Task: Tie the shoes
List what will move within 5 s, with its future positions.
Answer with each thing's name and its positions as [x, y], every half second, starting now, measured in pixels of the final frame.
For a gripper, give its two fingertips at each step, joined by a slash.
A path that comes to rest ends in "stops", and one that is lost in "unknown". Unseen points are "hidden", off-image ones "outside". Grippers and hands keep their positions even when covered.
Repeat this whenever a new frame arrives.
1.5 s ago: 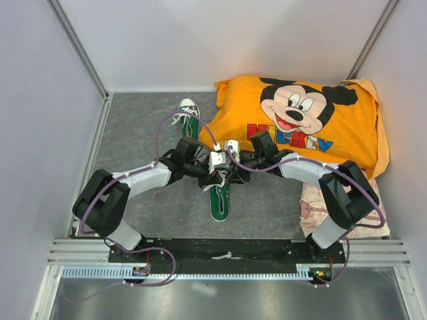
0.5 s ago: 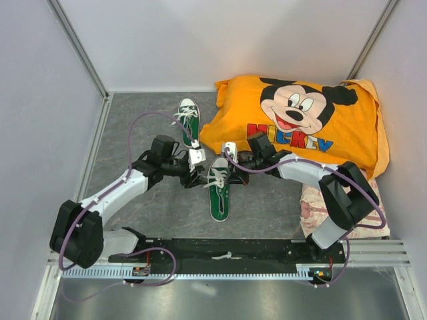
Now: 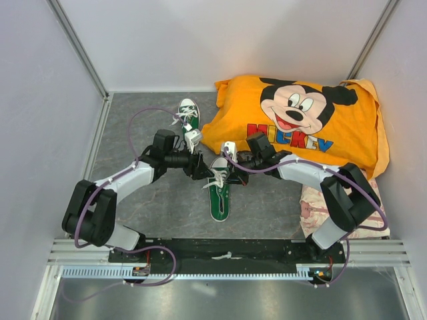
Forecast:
robot's left gripper: [208, 167]/[214, 174] [217, 170]/[220, 172] [218, 170]/[218, 170] [214, 164]/[214, 164] [211, 164]/[211, 164] [210, 163]/[213, 165] [197, 159]/[199, 166] [210, 178]/[209, 184] [212, 178]/[211, 185] [213, 181]/[212, 184] [209, 185]/[209, 185]
robot's right gripper: [224, 183]/[224, 183] [224, 183]/[224, 183] [226, 184]/[226, 184] [232, 190]/[232, 190] [235, 192]/[235, 192] [236, 194]/[236, 194] [235, 197]/[235, 188] [231, 186]/[232, 183] [227, 186]/[228, 184] stops

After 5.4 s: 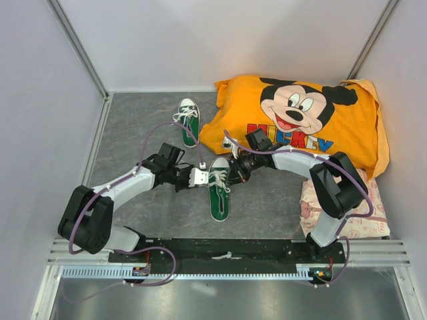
robot's left gripper: [198, 186]/[198, 186] [194, 186]/[193, 191] [203, 181]/[203, 183] [210, 181]/[210, 186] [213, 184]/[212, 187] [208, 188]/[208, 188] [204, 193]/[204, 193] [198, 199]/[198, 199] [194, 205]/[194, 205] [194, 192]/[193, 199] [209, 167]/[214, 174]
robot's right gripper: [226, 185]/[226, 185] [226, 185]/[226, 185] [223, 175]/[225, 173] [216, 172]/[218, 170] [215, 174]/[215, 174] [217, 172]/[217, 172] [218, 172]/[218, 172] [219, 172]/[219, 172] [218, 173]/[218, 173] [223, 175]/[226, 171] [230, 184]/[233, 179]

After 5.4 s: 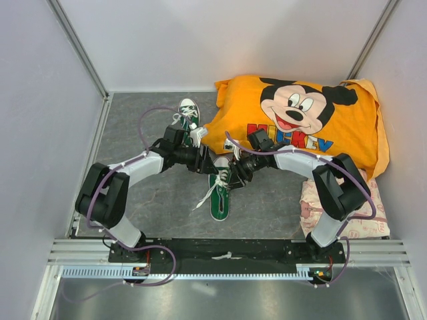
robot's left gripper: [212, 170]/[218, 173] [214, 172]/[221, 172] [216, 176]/[224, 176] [220, 176]/[225, 176] [221, 177]/[221, 177] [218, 172]/[218, 172] [214, 169]/[214, 169] [213, 168]/[213, 168] [211, 169]/[211, 169] stops
robot's right gripper: [227, 189]/[230, 184] [226, 186]/[226, 186] [226, 186]/[226, 186] [225, 186]/[225, 186] [225, 186]/[225, 186] [228, 189]/[228, 189] [231, 192]/[231, 192] stops

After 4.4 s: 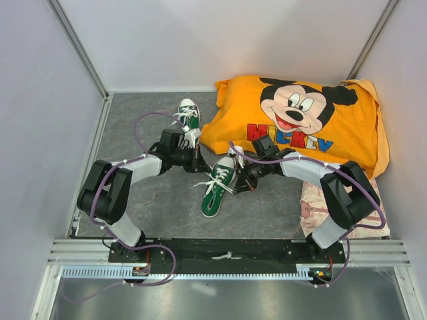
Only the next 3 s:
robot's left gripper: [210, 170]/[210, 170] [210, 170]/[210, 170] [208, 167]/[210, 167] [193, 170]/[195, 176] [206, 200]/[206, 207] [204, 176]/[208, 194] [158, 134]/[174, 139]
robot's right gripper: [234, 193]/[234, 193] [234, 192]/[234, 192] [234, 192]/[234, 192] [232, 191]/[237, 183] [241, 177]/[250, 171] [246, 170]/[256, 163] [263, 155]/[278, 149]

